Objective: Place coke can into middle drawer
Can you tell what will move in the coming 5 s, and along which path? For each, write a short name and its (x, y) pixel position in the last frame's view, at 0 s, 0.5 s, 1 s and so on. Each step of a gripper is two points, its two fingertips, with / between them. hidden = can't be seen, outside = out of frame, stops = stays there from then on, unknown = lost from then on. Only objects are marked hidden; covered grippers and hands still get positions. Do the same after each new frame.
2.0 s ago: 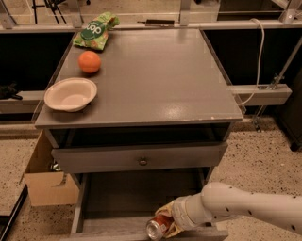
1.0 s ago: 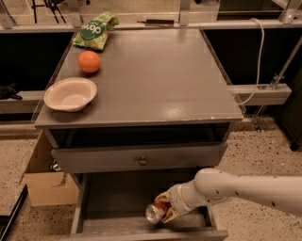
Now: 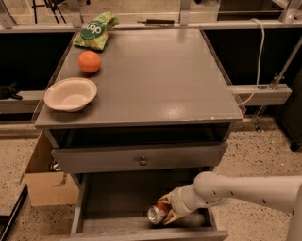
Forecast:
red coke can: (160, 212) (157, 213) (155, 215) (154, 214) (154, 212) (154, 212) (154, 214) (154, 216) (157, 214) (160, 212) (160, 211)
robot gripper: (157, 202)/(165, 224) (154, 203)/(162, 225) (152, 205)/(159, 226) (152, 204)/(159, 225) (151, 202)/(159, 224) (151, 200)/(159, 223) (150, 197)/(162, 226) (151, 200)/(161, 225) (154, 203)/(163, 221) (157, 201)/(167, 218) (157, 200)/(167, 217)

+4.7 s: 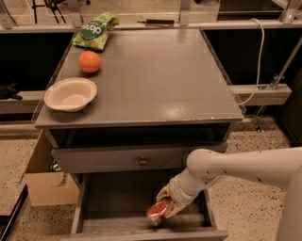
robot gripper: (157, 200)/(167, 217) (157, 200)/(167, 217) (156, 200)/(166, 217) (155, 195)/(169, 221) (152, 183)/(177, 231) (153, 185)/(176, 230) (155, 196)/(168, 221) (159, 204)/(164, 212) (165, 210)/(169, 213) (175, 214)/(179, 219) (179, 215)/(183, 221)

